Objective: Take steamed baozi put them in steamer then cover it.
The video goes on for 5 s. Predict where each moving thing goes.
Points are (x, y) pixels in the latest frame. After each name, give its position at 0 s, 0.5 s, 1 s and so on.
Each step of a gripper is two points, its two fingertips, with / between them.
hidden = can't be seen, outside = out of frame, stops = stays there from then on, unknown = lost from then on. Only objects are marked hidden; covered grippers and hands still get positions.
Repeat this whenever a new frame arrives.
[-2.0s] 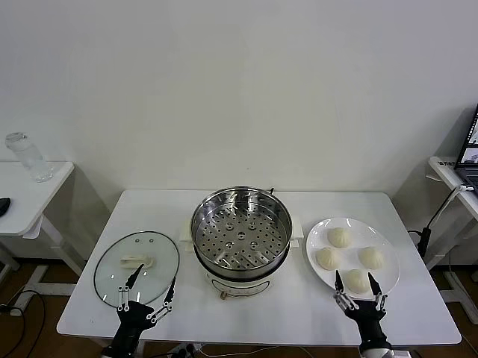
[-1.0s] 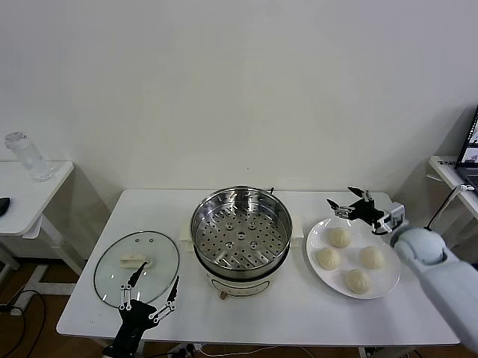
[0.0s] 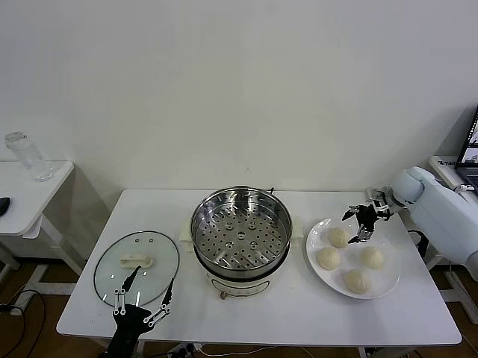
white baozi: (339, 237) (338, 230) (337, 223) (321, 215) (281, 207) (246, 204) (241, 213) stops
robot's right gripper: (347, 224)/(353, 247) (340, 228)/(349, 250) (339, 223)/(348, 242) (305, 183)/(321, 200) (256, 186)/(279, 195) (238, 205)/(261, 209) (234, 213)/(256, 216) (230, 211)/(257, 215) (267, 182)/(290, 200) (326, 204)/(340, 228) (332, 233)/(343, 258)

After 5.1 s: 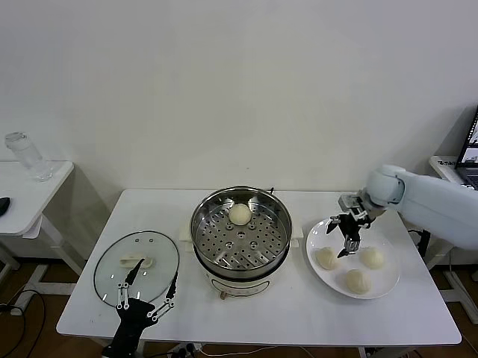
white baozi: (328, 258) (328, 258) (328, 258) (329, 239) (291, 200) (242, 210) (223, 227) (214, 236) stops
robot's left gripper: (141, 262)/(176, 275) (140, 262)/(175, 275) (138, 261)/(173, 274) (139, 258)/(174, 271) (145, 255)/(180, 268) (149, 252)/(184, 265) stops
robot's right gripper: (332, 236)/(342, 261) (330, 245)/(339, 269) (328, 249)/(335, 268) (328, 223)/(336, 242) (286, 184)/(297, 203) (239, 205)/(249, 224) (221, 219)/(231, 237) (214, 226)/(225, 245) (220, 217)/(235, 241) (301, 196)/(316, 222) (358, 239)/(375, 265)

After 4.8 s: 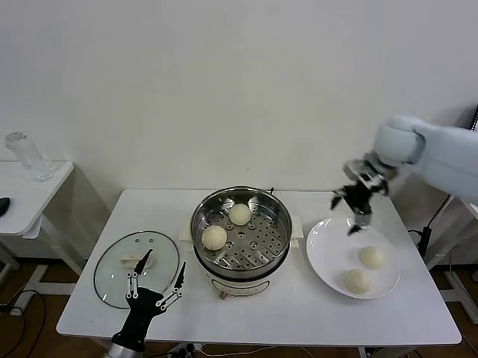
white baozi: (358, 280) (358, 280) (358, 280) (358, 280) (353, 266) (308, 201) (281, 224) (254, 246) (246, 255) stops
robot's right gripper: (345, 218)/(362, 244) (364, 259)/(381, 285) (357, 266)/(373, 291) (353, 270)/(367, 293) (346, 252)/(359, 271) (294, 194)/(313, 211) (252, 225)/(276, 232) (241, 250)/(265, 249) (236, 259)/(264, 254) (242, 217)/(272, 223) (333, 185)/(349, 210)

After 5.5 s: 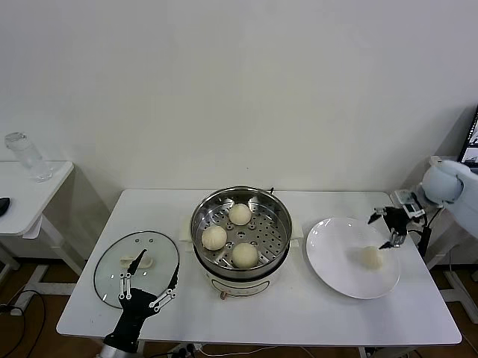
white baozi: (371, 257) (371, 257) (371, 257) (366, 238) (327, 210) (295, 203) (282, 215) (270, 227) stops
robot's left gripper: (143, 252)/(178, 266) (141, 253)/(176, 267) (140, 253)/(176, 267) (139, 250)/(175, 264) (145, 249)/(181, 264) (147, 246)/(182, 261) (144, 245)/(180, 260) (141, 244)/(178, 259) (139, 241)/(175, 255) (134, 232)/(170, 246) (126, 230)/(159, 243)
robot's right gripper: (375, 227)/(385, 253) (375, 243)/(384, 268) (373, 248)/(381, 271) (371, 238)/(379, 259) (325, 191)/(335, 212) (275, 197)/(287, 217) (264, 214)/(277, 232) (264, 216)/(279, 237) (255, 210)/(271, 233) (235, 143)/(231, 174) (300, 125)/(272, 142)

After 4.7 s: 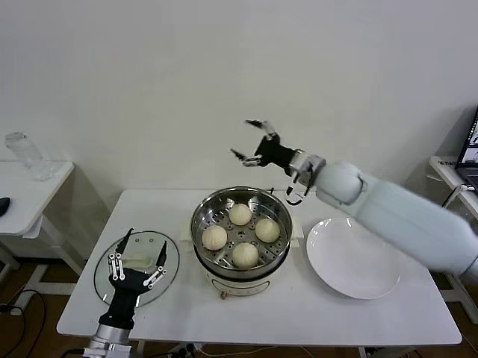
glass lid with white handle: (137, 268) (137, 268) (137, 268) (137, 268) (137, 268) (137, 268) (137, 268) (131, 261) (117, 242) (138, 213) (197, 207)
robot's left gripper: (131, 231)/(166, 244) (124, 233)/(153, 246) (119, 250)/(137, 265) (122, 257)/(135, 273) (125, 250)/(136, 265) (127, 243)/(138, 258) (132, 241)/(138, 253) (134, 249)/(136, 251) (114, 233)/(116, 235) (120, 187)/(123, 190) (191, 176)/(193, 179)
robot's right gripper: (255, 119)/(237, 147) (328, 144)/(298, 154) (368, 200)/(336, 201) (373, 222)/(341, 220) (369, 230)/(337, 229) (363, 237)/(331, 237) (360, 239)/(328, 240) (360, 237)/(328, 238) (359, 237)/(327, 239) (361, 238)/(329, 239) (363, 240)/(331, 239)

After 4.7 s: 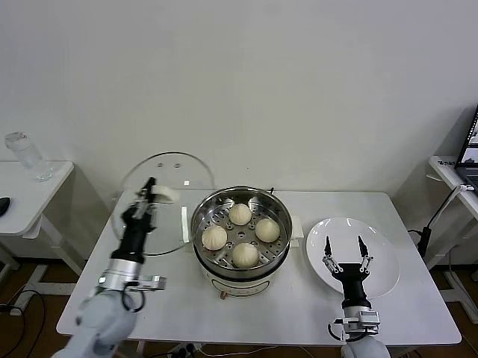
glass lid with white handle: (163, 203) (220, 210) (240, 224) stops
robot's left gripper: (149, 179)/(151, 182) (210, 181)/(212, 184) (235, 194)/(236, 197) (240, 198)/(241, 201) (242, 198)/(242, 201) (242, 199)/(242, 202) (243, 201)/(243, 204) (243, 202)/(243, 205) (242, 198)/(241, 207) (237, 197)/(238, 213) (227, 197)/(231, 219)

